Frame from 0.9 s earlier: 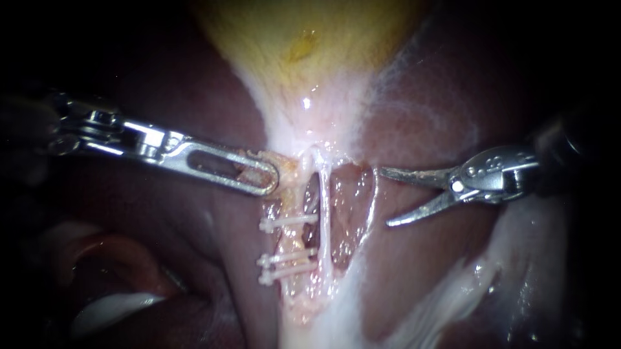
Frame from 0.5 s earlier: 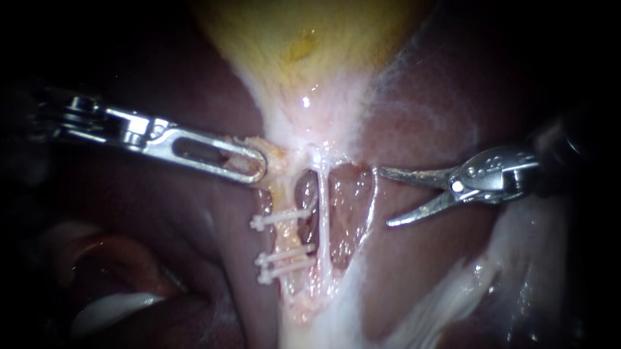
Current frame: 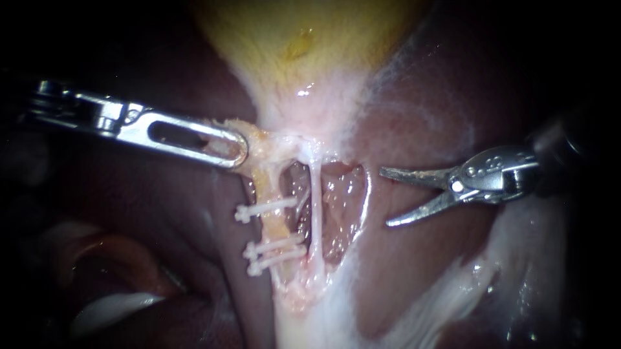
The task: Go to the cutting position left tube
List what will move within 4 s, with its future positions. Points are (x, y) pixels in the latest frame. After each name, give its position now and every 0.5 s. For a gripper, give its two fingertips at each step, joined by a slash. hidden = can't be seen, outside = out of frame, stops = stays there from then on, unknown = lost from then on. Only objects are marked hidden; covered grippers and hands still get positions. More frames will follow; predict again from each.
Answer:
right gripper: (380, 172)/(387, 224) (356, 175)/(362, 229) (316, 189)/(317, 241) (290, 199)/(292, 250) (276, 206)/(272, 256) (277, 212)/(262, 257) (284, 218)/(255, 258) (275, 223)/(237, 258) (264, 224)/(220, 255)

